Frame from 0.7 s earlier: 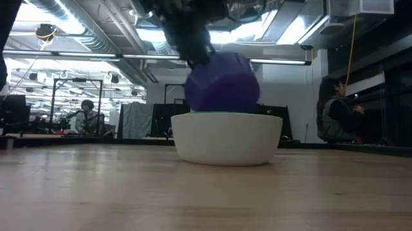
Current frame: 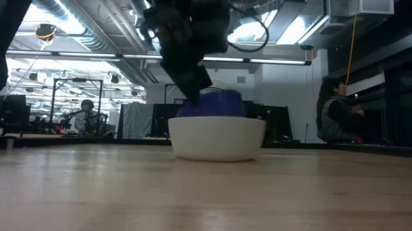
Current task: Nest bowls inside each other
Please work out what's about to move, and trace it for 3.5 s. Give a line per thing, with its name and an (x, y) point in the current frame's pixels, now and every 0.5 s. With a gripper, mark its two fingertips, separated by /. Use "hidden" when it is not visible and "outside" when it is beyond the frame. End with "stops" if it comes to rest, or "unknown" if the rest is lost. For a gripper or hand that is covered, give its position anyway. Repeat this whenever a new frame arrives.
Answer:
purple bowl: (212, 116) (207, 121) (201, 126) (198, 129) stops
white bowl: (217, 138) (212, 138) (206, 137) stops
robot's left gripper: (195, 105)/(194, 104) (193, 101)/(189, 96) (230, 41)/(231, 34) outside outside outside outside outside
robot's right gripper: outside outside outside outside outside outside outside outside/(366, 5)

